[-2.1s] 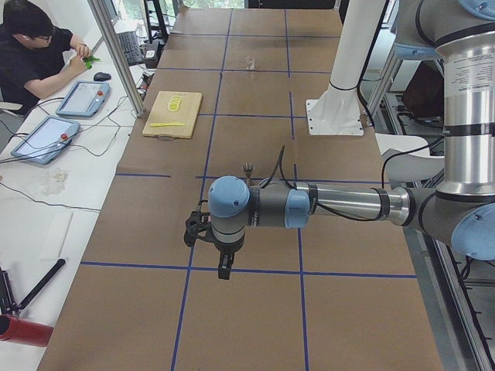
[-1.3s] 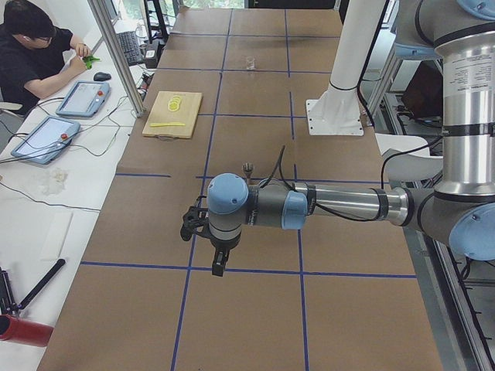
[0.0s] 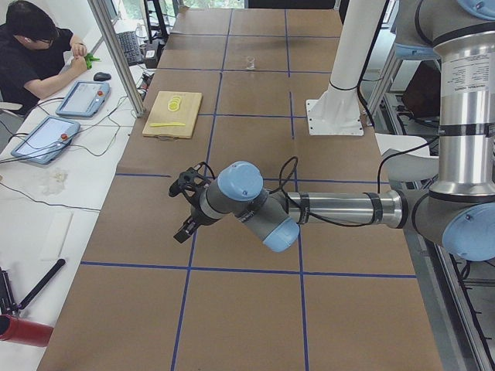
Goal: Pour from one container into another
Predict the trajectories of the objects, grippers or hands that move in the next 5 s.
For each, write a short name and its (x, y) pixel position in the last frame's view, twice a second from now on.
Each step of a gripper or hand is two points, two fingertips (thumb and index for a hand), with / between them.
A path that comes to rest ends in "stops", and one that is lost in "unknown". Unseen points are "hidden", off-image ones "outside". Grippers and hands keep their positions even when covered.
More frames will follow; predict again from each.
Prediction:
robot's left gripper: (180, 235)/(199, 214) (184, 206)/(203, 187) (193, 184)/(207, 165) (213, 168)/(222, 150) (229, 166)/(235, 148) (238, 174)/(243, 157) (243, 180)/(248, 163) (244, 181)/(249, 165) (244, 183)/(247, 169) (243, 182)/(245, 172) (243, 181)/(245, 172)

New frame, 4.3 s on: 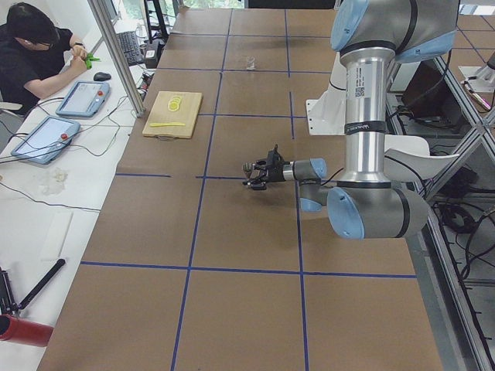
metal jigger cup: (247, 175) (247, 175) (247, 175) (247, 175) (247, 174) (247, 173) (248, 170) (254, 156) (253, 142) (252, 127) (251, 113)
robot's left gripper: (243, 183)/(246, 171) (243, 182)/(245, 172) (243, 182)/(245, 172) (244, 182)/(246, 173) (244, 180)/(245, 175) (245, 177)/(246, 173) (245, 174)/(246, 171) (251, 159)/(253, 156) (252, 145)/(255, 143) (251, 133)/(255, 132) (243, 111)/(247, 111)

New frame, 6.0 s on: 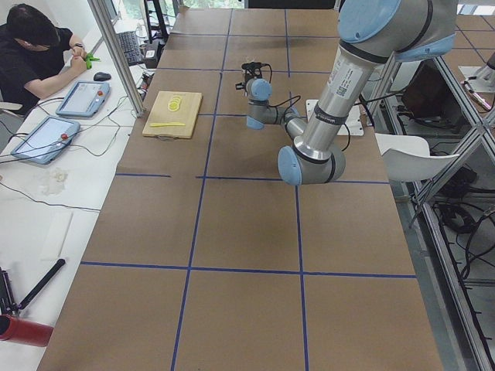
hand on the left: (80, 56)/(84, 57) (80, 56)/(84, 57) (80, 56)/(84, 57) (80, 56)/(84, 57) (80, 56)/(84, 57) (76, 55)/(80, 55) (57, 47)/(61, 45) (38, 39)/(42, 36) (33, 40)/(38, 37) (34, 44)/(41, 42) (35, 47)/(42, 45)
robot's right gripper: (240, 2)/outside (240, 1)/outside (236, 6)/(237, 2) (235, 24)/(237, 19) (240, 45)/(243, 38) (247, 55)/(249, 46) (248, 58)/(250, 49) (247, 63)/(249, 54) (247, 66)/(249, 57) stops

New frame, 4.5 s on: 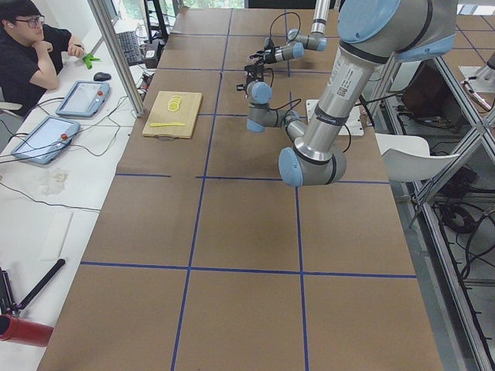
small clear glass: (250, 63) (250, 63) (250, 63) (250, 63) (249, 62) (248, 60) (245, 59) (242, 59) stops
hand on the right: (71, 54)/(78, 57) (72, 55)/(79, 57) (72, 55)/(80, 57) (72, 56)/(81, 57) (73, 55)/(81, 57) (73, 55)/(81, 56) (73, 55)/(82, 56) (73, 55)/(82, 56) (74, 55)/(82, 56) (75, 55)/(83, 56) (79, 57)/(89, 57)
robot's right gripper: (248, 67)/(250, 58) (248, 67)/(249, 60) (247, 67)/(249, 61) (247, 66)/(248, 61) (247, 65)/(248, 60) (245, 63)/(246, 57) (242, 61)/(242, 55) (240, 64)/(239, 58) (238, 64)/(237, 57) (237, 61)/(236, 53) (238, 60)/(237, 51)

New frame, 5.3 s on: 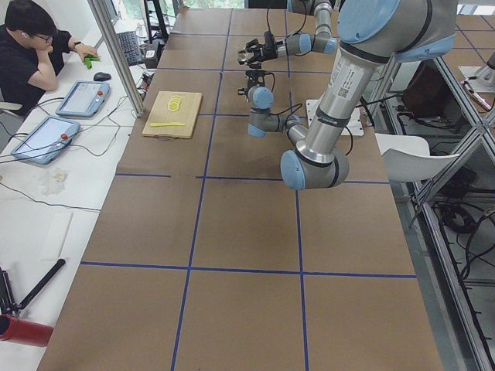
green plastic piece: (90, 60) (88, 60) (87, 61) (85, 61) (83, 61) stops
hand on the right: (84, 60)/(97, 58) (81, 61)/(95, 58) (81, 60)/(93, 58) (81, 58)/(91, 58) (80, 57)/(89, 59) (80, 56)/(87, 59) (79, 57)/(85, 60) (78, 58)/(84, 62) stops

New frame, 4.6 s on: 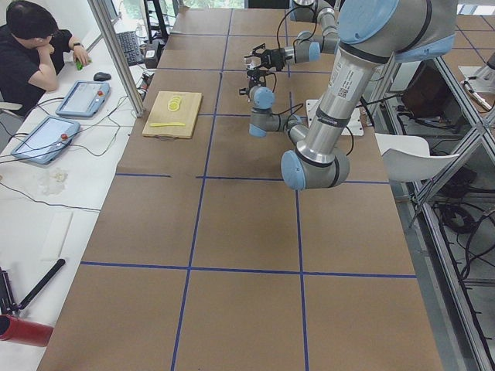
small clear glass: (249, 63) (249, 63) (248, 63) (248, 63) (248, 62) (248, 62) (248, 61) (247, 60) (245, 58) (240, 54) (235, 49)
robot's right gripper: (247, 68)/(245, 58) (246, 67)/(245, 57) (246, 67)/(244, 57) (246, 67)/(244, 57) (246, 67)/(244, 57) (246, 66)/(244, 56) (246, 65)/(244, 54) (246, 64)/(243, 53) (244, 64)/(242, 53) (237, 59)/(235, 49) (232, 54)/(231, 44)

